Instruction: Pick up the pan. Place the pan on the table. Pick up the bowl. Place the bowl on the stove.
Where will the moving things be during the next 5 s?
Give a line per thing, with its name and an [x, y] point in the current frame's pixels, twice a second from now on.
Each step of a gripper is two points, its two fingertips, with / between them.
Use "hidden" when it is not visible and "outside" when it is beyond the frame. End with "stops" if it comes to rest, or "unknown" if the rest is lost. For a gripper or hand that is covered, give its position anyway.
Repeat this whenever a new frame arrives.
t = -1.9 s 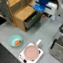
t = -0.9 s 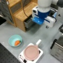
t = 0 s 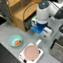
pink pan with white handle: [32, 52] [32, 52] [32, 52] [32, 52] [32, 52] [32, 52] [32, 52] [32, 52] [31, 51] [32, 48] [33, 44]
gripper: [38, 31]/[45, 36] [36, 35]/[42, 40] [34, 38]/[40, 44] [35, 40]/[42, 46] [35, 41]/[42, 47] [34, 41]/[41, 47] [34, 41]/[41, 46] [34, 41]/[41, 46] [37, 43]/[38, 44] [37, 42]/[39, 43] [39, 36]/[40, 37]

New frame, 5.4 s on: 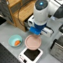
pink pan with white handle: [34, 41] [36, 37] [39, 34] [40, 35] [39, 37] [39, 38] [39, 39] stops
gripper: [39, 32]/[40, 33] [40, 29]/[42, 30] [43, 25]/[45, 26] [44, 27]/[46, 28] [43, 30]/[45, 31] [43, 31]/[45, 32] [43, 32]/[44, 33] [43, 32]/[44, 33] [42, 32]/[45, 34] [41, 31]/[47, 35] [41, 28]/[48, 32]

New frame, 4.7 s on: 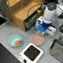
gripper: [41, 30]/[47, 34] [41, 27]/[48, 31] [37, 25]/[45, 29] [33, 22]/[41, 27] [25, 20]/[33, 25] [19, 22]/[26, 26] [12, 25]/[20, 29] [8, 27]/[15, 32] [8, 29]/[15, 34] [8, 32]/[14, 36] [8, 33]/[14, 37]

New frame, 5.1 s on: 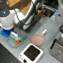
teal bowl: [15, 41] [15, 41] [15, 41] [15, 41] [15, 42] [15, 42] [15, 42] [16, 43] [18, 43] [20, 43] [23, 43]
orange toy carrot: [18, 43] [18, 43] [18, 43] [17, 43] [16, 44] [16, 45] [15, 45] [16, 45] [18, 45] [20, 45] [22, 46]
gripper: [8, 34]/[14, 38] [8, 36]/[14, 41] [8, 37]/[14, 41] [8, 38]/[13, 41] [10, 39]/[11, 39] [10, 39]/[11, 39] [10, 39]/[11, 39] [11, 38]/[11, 38] [12, 36]/[12, 37] [13, 36]/[14, 36] [17, 38]/[18, 38]

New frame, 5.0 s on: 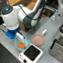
teal bowl: [23, 43] [25, 46] [27, 49] [29, 51] [30, 52] stops
orange toy carrot: [22, 46] [24, 48] [26, 51] [28, 53] [28, 54] [29, 55] stops
gripper: [17, 38]/[18, 38] [19, 39]/[19, 39] [22, 41]/[22, 42] [25, 45]/[25, 45] [25, 45]/[26, 46] [25, 45]/[26, 46] [23, 41]/[27, 46] [21, 34]/[27, 41] [24, 33]/[31, 39] [31, 30]/[38, 36] [36, 27]/[43, 33]

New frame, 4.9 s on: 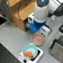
gripper: [34, 28]/[41, 33] [40, 24]/[47, 29] [41, 24]/[48, 28] [41, 26]/[47, 30] [41, 28]/[47, 32] [40, 29]/[46, 33] [41, 30]/[47, 34] [41, 31]/[47, 35] [41, 31]/[47, 36] [42, 32]/[45, 35] [43, 33]/[44, 34]

